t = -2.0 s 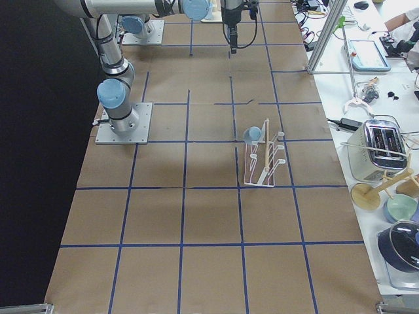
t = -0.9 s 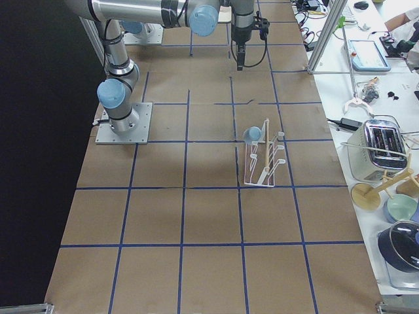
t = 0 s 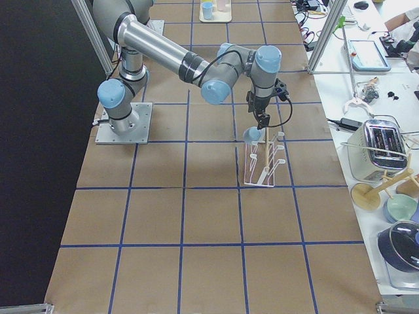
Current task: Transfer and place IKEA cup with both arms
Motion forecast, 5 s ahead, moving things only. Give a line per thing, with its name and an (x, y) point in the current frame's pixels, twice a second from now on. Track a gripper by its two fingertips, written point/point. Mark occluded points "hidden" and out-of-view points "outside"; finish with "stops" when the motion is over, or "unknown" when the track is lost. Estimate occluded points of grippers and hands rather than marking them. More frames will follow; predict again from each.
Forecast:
light blue cup: (252, 135) (253, 135) (253, 135) (253, 135) (252, 136) (252, 131) (252, 126) (253, 121) (248, 103) hidden hidden
robot's right gripper: (252, 112)/(260, 128) (252, 120)/(261, 135) (254, 122)/(262, 138) (253, 125)/(261, 142) (249, 124)/(256, 140) (250, 123)/(256, 139) (251, 124)/(256, 137) (250, 114)/(256, 127) (246, 93)/(252, 106) (235, 61)/(240, 76) (227, 26)/(227, 43)

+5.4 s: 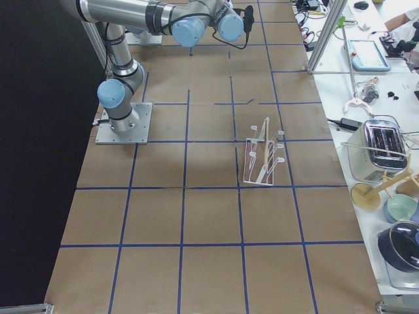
robot's left gripper: outside outside outside outside outside outside outside outside outside outside (223, 2)/(223, 2)
robot's right gripper: (224, 3)/(223, 20) outside/(224, 16) outside/(224, 12) outside/(223, 10) outside/(223, 10) outside/(223, 10) outside/(223, 10) outside/(223, 10) outside/(223, 10) outside/(223, 13) (234, 3)/(229, 24)

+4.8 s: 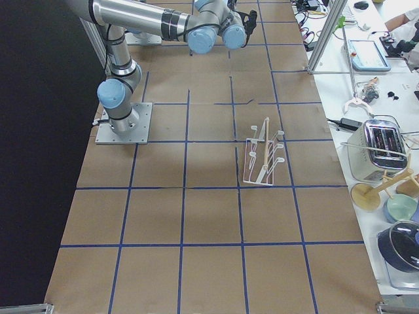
robot's left gripper: outside (218, 7)/(218, 7) (221, 2)/(221, 2) outside (229, 1)/(229, 1) (224, 7)/(224, 7) (224, 10)/(223, 10) (226, 5)/(223, 10) outside outside outside
robot's right gripper: outside/(227, 16) (232, 14)/(227, 35) (233, 35)/(230, 54) (233, 45)/(232, 59) stops

